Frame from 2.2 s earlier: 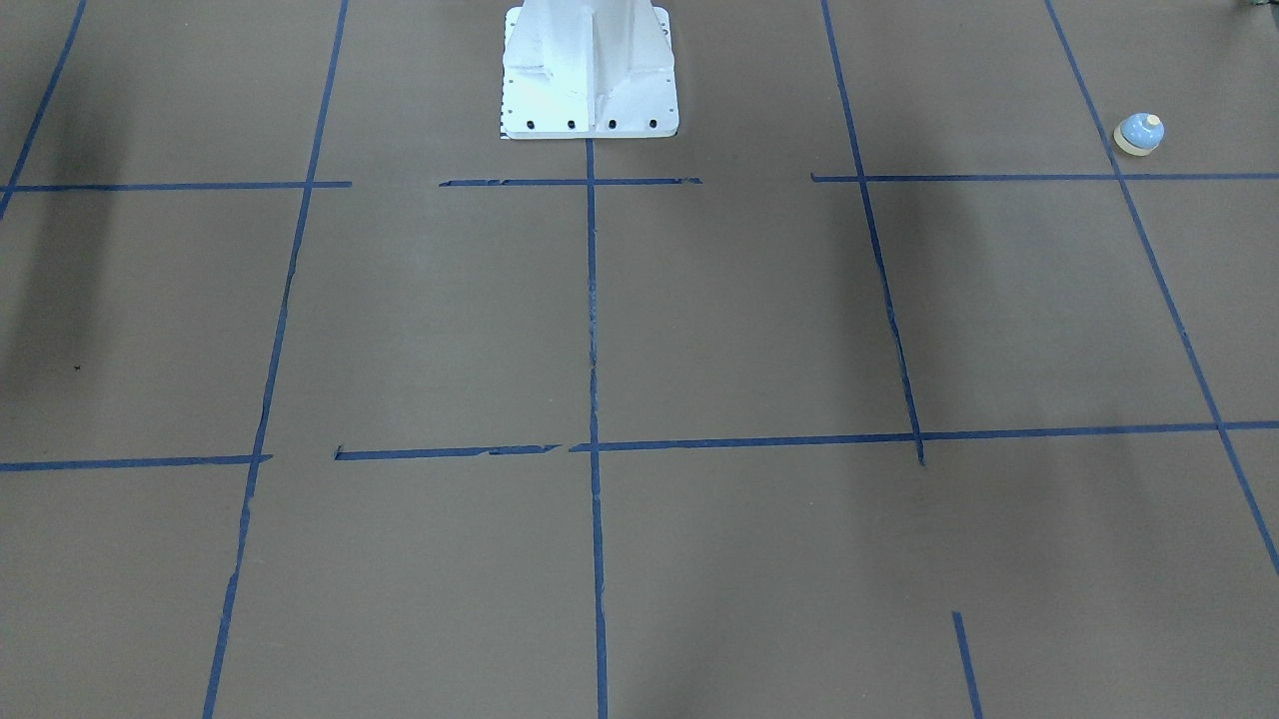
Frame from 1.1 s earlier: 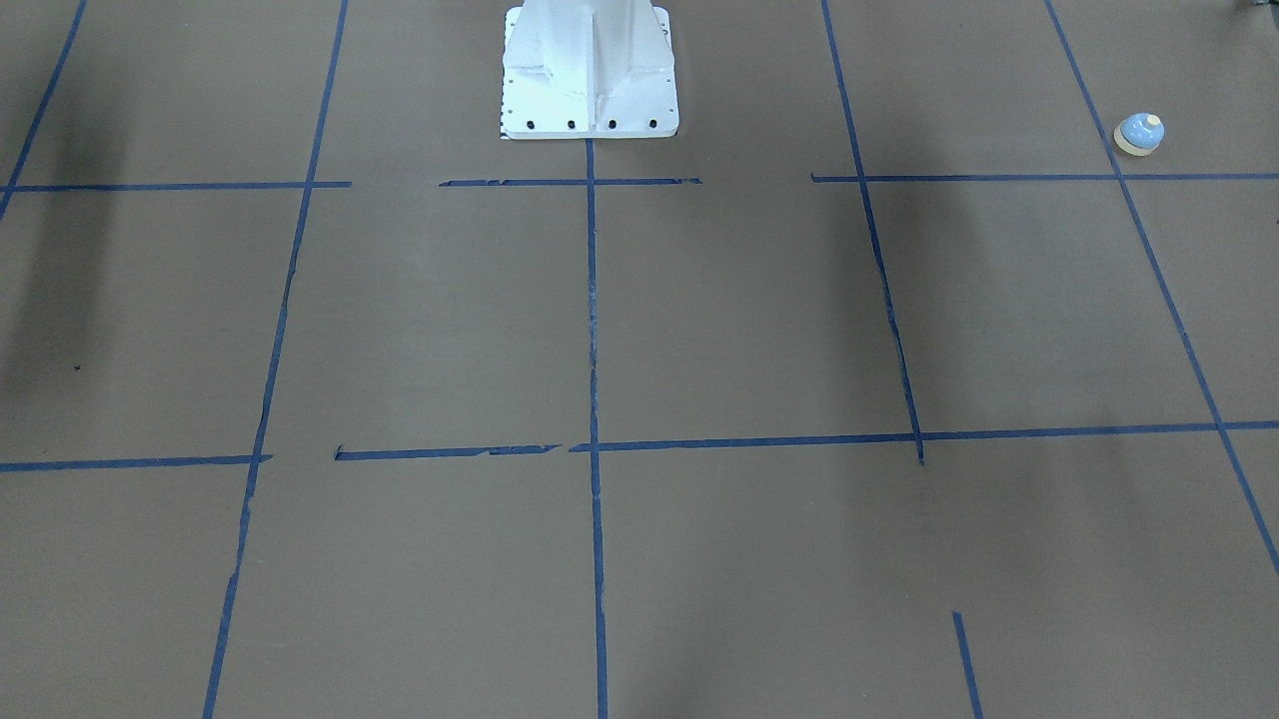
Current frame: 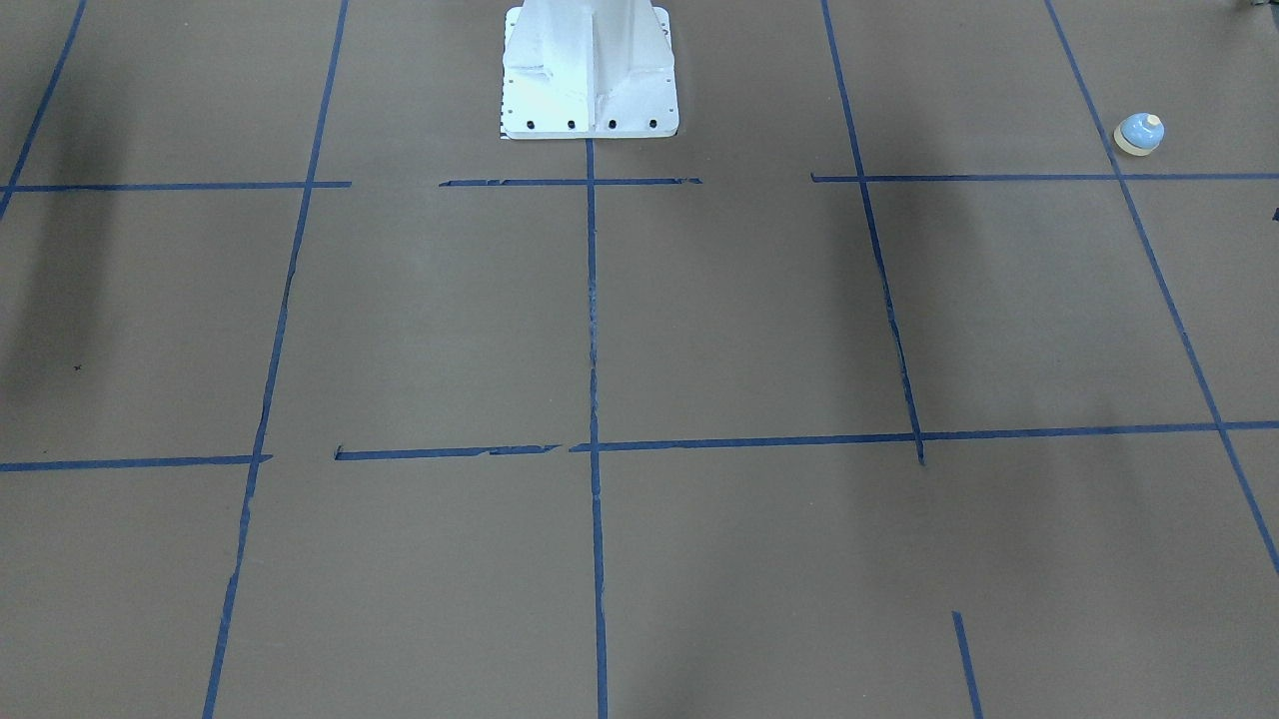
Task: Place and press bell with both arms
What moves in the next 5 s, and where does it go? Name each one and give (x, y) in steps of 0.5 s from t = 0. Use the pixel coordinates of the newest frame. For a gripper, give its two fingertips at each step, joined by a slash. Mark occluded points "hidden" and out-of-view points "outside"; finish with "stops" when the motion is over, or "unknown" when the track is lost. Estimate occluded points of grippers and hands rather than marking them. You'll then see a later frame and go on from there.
light blue bell: (1139, 134) (1139, 134) (1139, 134) (1139, 134) (1139, 134) (1138, 134) (1109, 145) (1069, 161) (956, 220) (844, 279) (743, 320)
robot's left gripper: outside outside/(1222, 202) (1216, 179)/(1155, 176) (1191, 163)/(1134, 157) (1172, 146)/(1118, 138) (1170, 140)/(1116, 132) (1151, 142)/(1114, 135) (1081, 168)/(1046, 157) (985, 232)/(948, 220) (845, 292)/(800, 282) (694, 338)/(645, 335)

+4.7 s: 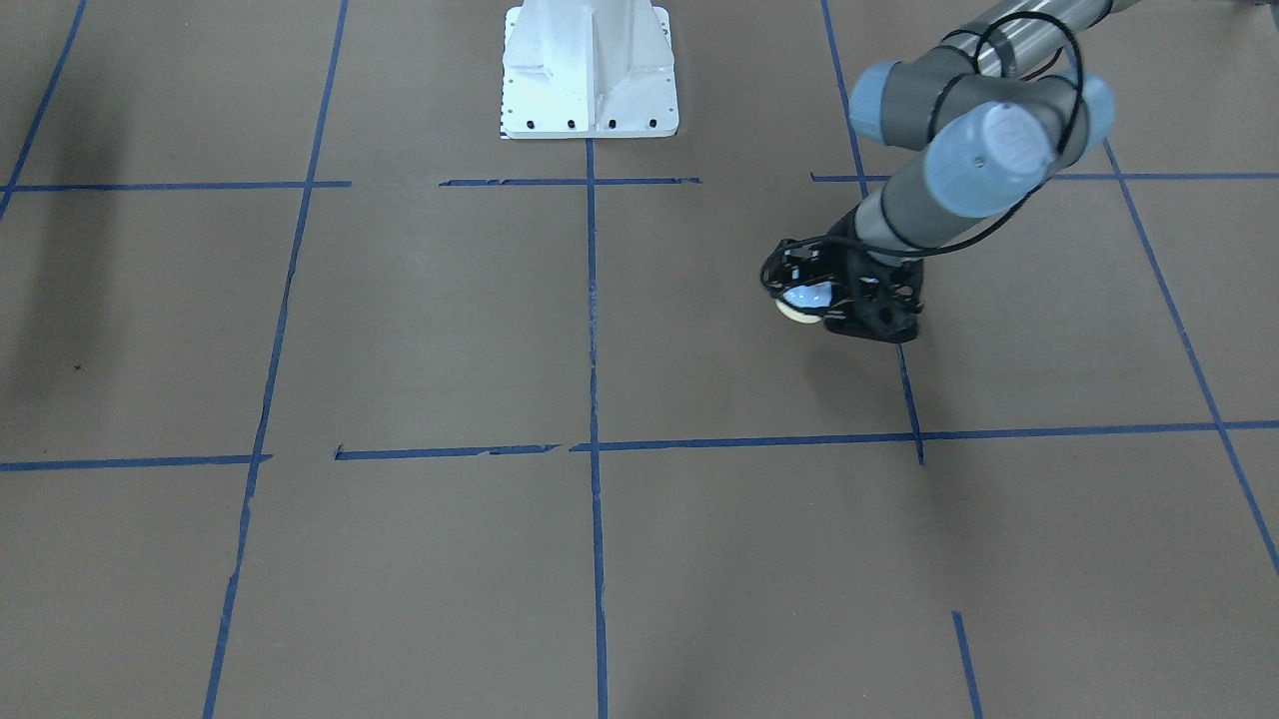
light blue bell: (805, 300) (710, 331) (614, 363) (596, 373) stops
robot's left gripper: (792, 312)/(745, 304) (663, 339)/(614, 338) (620, 353)/(572, 354) (619, 357)/(571, 358) (626, 365)/(556, 365) (642, 370)/(564, 371) (790, 347)/(714, 345) (943, 316)/(868, 305) (1017, 303)/(943, 296) (1027, 298)/(952, 291) (1029, 297)/(954, 290)
robot's right gripper: outside outside outside outside outside outside (106, 241)/(18, 256) (441, 277)/(357, 275) (587, 341)/(539, 333) (590, 350)/(590, 350) (593, 357)/(593, 357)

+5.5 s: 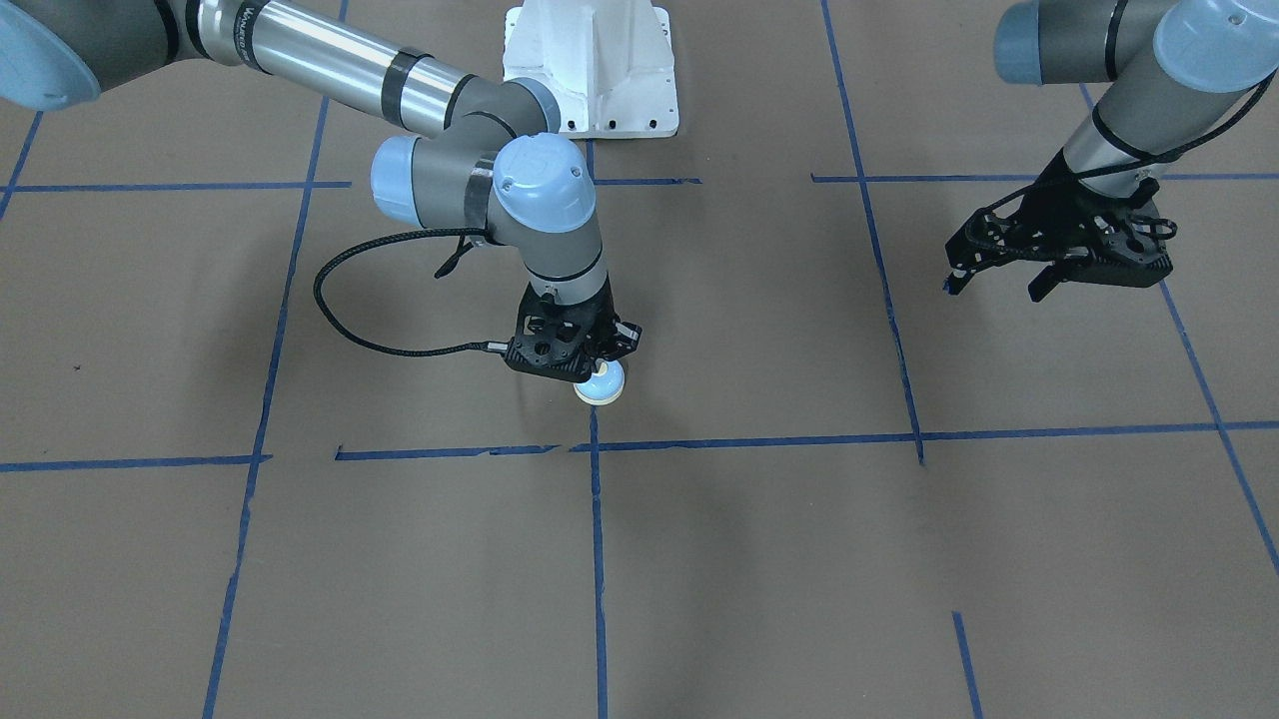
robot's left gripper: (1028, 296)/(953, 289) (1028, 296)/(953, 288) (1045, 296)/(969, 287) (1179, 292)/(1096, 271) outside/(1231, 217) outside/(1267, 192) outside/(1262, 180) outside/(1268, 192) outside/(1269, 193) outside/(1269, 186) outside
robot's right gripper: (594, 359)/(594, 359) (578, 351)/(578, 351) (381, 306)/(369, 304) (170, 269)/(108, 266) outside outside outside outside outside outside outside

